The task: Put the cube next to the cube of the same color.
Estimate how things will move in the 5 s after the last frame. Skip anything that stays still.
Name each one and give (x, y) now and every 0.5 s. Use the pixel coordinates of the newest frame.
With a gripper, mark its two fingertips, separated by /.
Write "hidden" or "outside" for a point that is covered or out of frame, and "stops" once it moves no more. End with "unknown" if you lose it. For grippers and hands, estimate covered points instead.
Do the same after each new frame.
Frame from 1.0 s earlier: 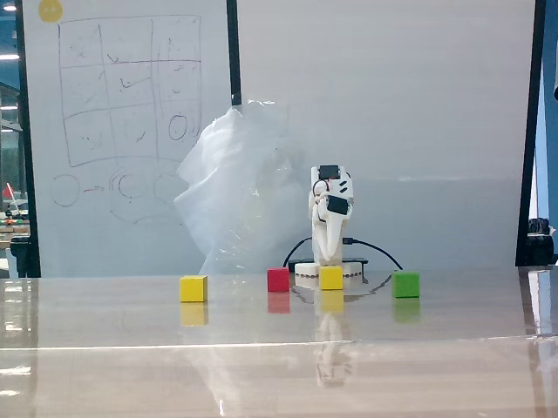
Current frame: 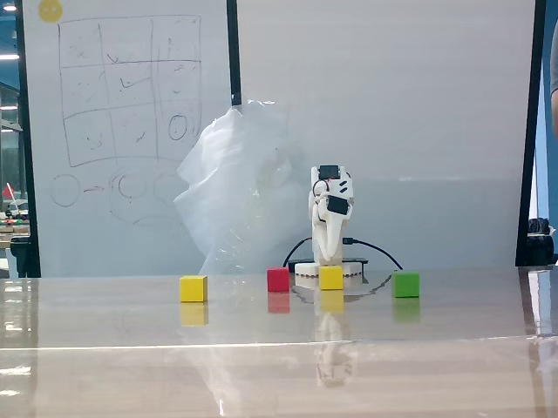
yellow cube: (330, 278) (330, 278) (330, 278) (330, 278) (330, 278) (330, 278) (330, 278) (330, 277) (322, 200) (256, 218) (228, 258)
white robot gripper: (329, 259)/(326, 259) (328, 248)/(326, 248) (328, 236)/(325, 236) (328, 241)/(326, 241) (328, 251)/(327, 252) (329, 261)/(328, 262) (330, 284)/(329, 280) (329, 288)/(329, 283) (321, 206)/(322, 205) (253, 224)/(259, 222) (224, 266)/(232, 262)

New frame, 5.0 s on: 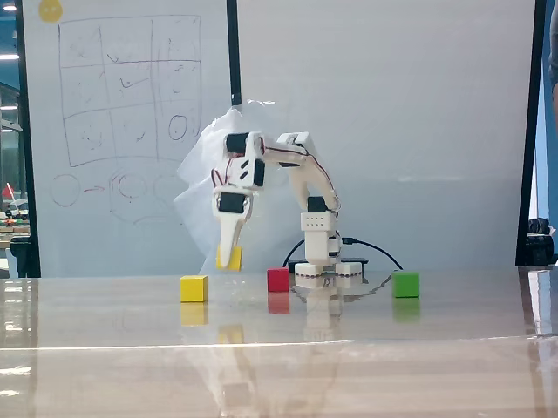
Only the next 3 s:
yellow cube: (228, 258) (226, 279) (226, 287) stops
white robot gripper: (224, 266)/(232, 262) (221, 287)/(229, 283) (221, 292)/(230, 290) (214, 222)/(224, 233) (246, 219)/(252, 229) (288, 237)/(290, 242) (330, 254)/(328, 255)

